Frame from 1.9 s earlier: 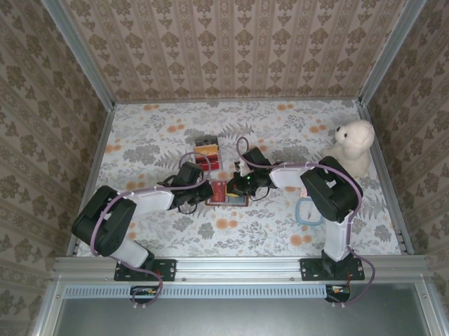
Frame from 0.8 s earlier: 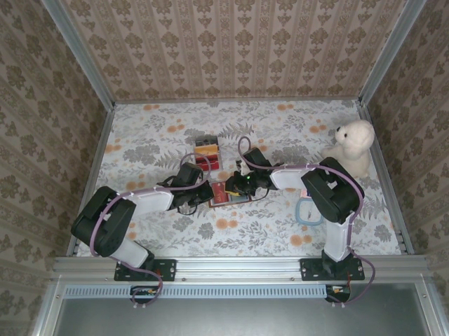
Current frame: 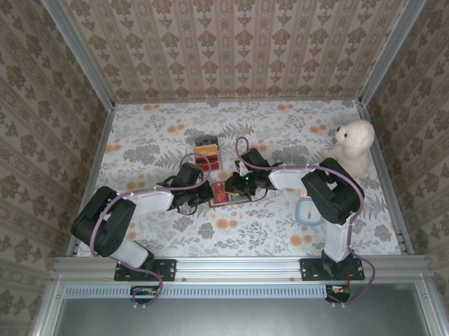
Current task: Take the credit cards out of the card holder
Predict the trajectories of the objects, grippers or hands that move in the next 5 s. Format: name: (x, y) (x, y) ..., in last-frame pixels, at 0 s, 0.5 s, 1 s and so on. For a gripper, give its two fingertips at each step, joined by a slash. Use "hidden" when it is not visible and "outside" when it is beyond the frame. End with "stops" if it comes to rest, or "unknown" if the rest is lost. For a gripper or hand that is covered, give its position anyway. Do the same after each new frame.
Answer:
red credit card: (220, 192) (220, 192) (220, 192) (220, 192) (221, 192) (228, 190) (236, 188) (233, 178) (225, 167) (221, 168) (215, 173)
robot's left gripper: (211, 196)/(211, 195) (211, 196)/(211, 195) (211, 196)/(211, 196) (211, 196)/(211, 195) (211, 195)/(211, 195) (210, 196)/(210, 196) (209, 198)/(210, 197) (198, 188)/(212, 182) (211, 172)/(222, 164) (218, 165)/(221, 162) (214, 167)/(214, 167)
robot's right gripper: (226, 190)/(230, 192) (225, 191)/(228, 192) (225, 190)/(226, 191) (225, 189)/(226, 190) (225, 190)/(225, 191) (230, 193)/(230, 193) (238, 191)/(239, 191) (243, 179)/(243, 179) (232, 167)/(232, 167) (229, 167)/(229, 168) (231, 172)/(235, 176)

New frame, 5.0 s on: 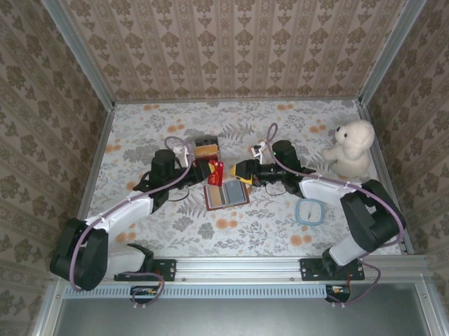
red credit card: (215, 173) (198, 161) (204, 157) (207, 156) (207, 160) (207, 162) stops
robot's left gripper: (213, 168)/(213, 168) (197, 155)/(197, 155) (207, 142)/(207, 142) (210, 152)/(210, 152) (211, 156)/(211, 156) (209, 152)/(210, 156) (206, 137)/(213, 150) (184, 143)/(206, 154) (169, 164)/(193, 162) (171, 180)/(193, 174) (178, 183)/(197, 176)
robot's right gripper: (231, 172)/(237, 177) (242, 177)/(260, 178) (251, 166)/(271, 168) (254, 167)/(274, 170) (254, 168)/(273, 171) (253, 168)/(273, 171) (252, 169)/(270, 172) (234, 189)/(247, 190) (233, 193)/(243, 195) (234, 194)/(245, 195) (227, 193)/(236, 195)

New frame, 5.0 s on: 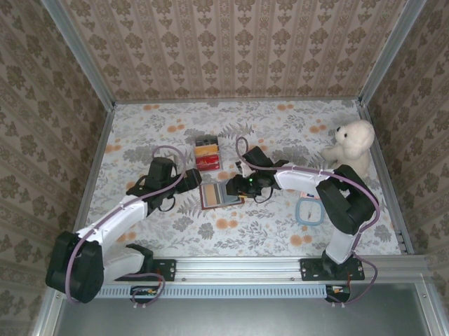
robot's left gripper: (178, 183)/(197, 176) (176, 190)/(193, 183) (174, 192)/(187, 186) (195, 190)/(201, 187) (203, 192)/(204, 191) (204, 194)/(204, 194) (205, 194)/(205, 194) (204, 194)/(204, 194) (202, 196)/(204, 196) (203, 196)/(204, 195) (208, 192)/(208, 192)
robot's right gripper: (227, 193)/(236, 195) (208, 189)/(215, 190) (207, 194)/(214, 196) (216, 184)/(221, 185) (219, 191)/(222, 191) (219, 193)/(221, 194) (218, 194)/(220, 194) (218, 193)/(219, 193) (224, 192)/(225, 192) stops

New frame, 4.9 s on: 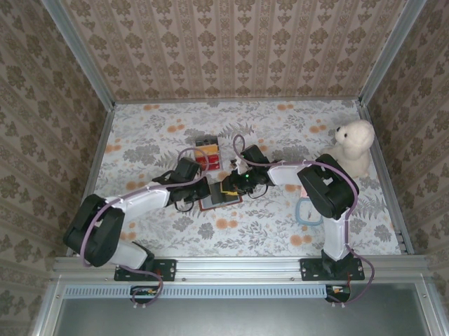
black credit card: (217, 193) (218, 193) (219, 191) (225, 179) (228, 166) (229, 162) (223, 154) (213, 141) (204, 131) (205, 135) (205, 139)
robot's left gripper: (207, 191)/(207, 191) (210, 194)/(210, 194) (208, 195)/(211, 194) (204, 178)/(217, 172) (218, 167)/(230, 159) (226, 160)/(229, 158) (223, 157)/(223, 157) (210, 132)/(210, 132) (204, 132)/(205, 132) (204, 137)/(204, 137) (205, 138)/(205, 138)
robot's right gripper: (222, 190)/(226, 192) (222, 191)/(225, 192) (224, 192)/(224, 192) (231, 178)/(231, 178) (234, 164)/(234, 164) (235, 162)/(235, 163) (237, 161)/(243, 166) (246, 157)/(260, 164) (249, 152)/(263, 159) (248, 149)/(262, 156) (248, 148)/(262, 157)

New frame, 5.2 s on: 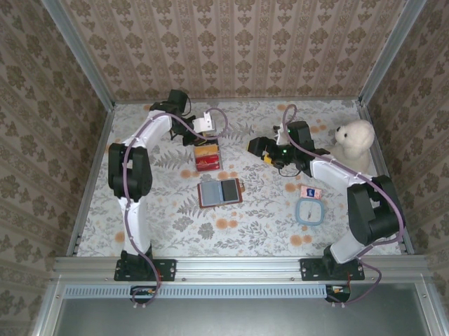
robot's left gripper: (205, 140)/(205, 140) (205, 131)/(206, 137) (191, 112)/(200, 120) (171, 148)/(192, 147) (184, 173)/(200, 167) (212, 191)/(218, 188) (218, 194)/(221, 193) (220, 194)/(223, 193) (222, 194)/(224, 193) (222, 194)/(222, 193) (219, 191)/(219, 191)
robot's right gripper: (247, 148)/(261, 157) (246, 149)/(260, 158) (233, 171)/(248, 174) (221, 190)/(237, 189) (224, 189)/(234, 189) (233, 188)/(241, 188) (234, 187)/(239, 188) stops

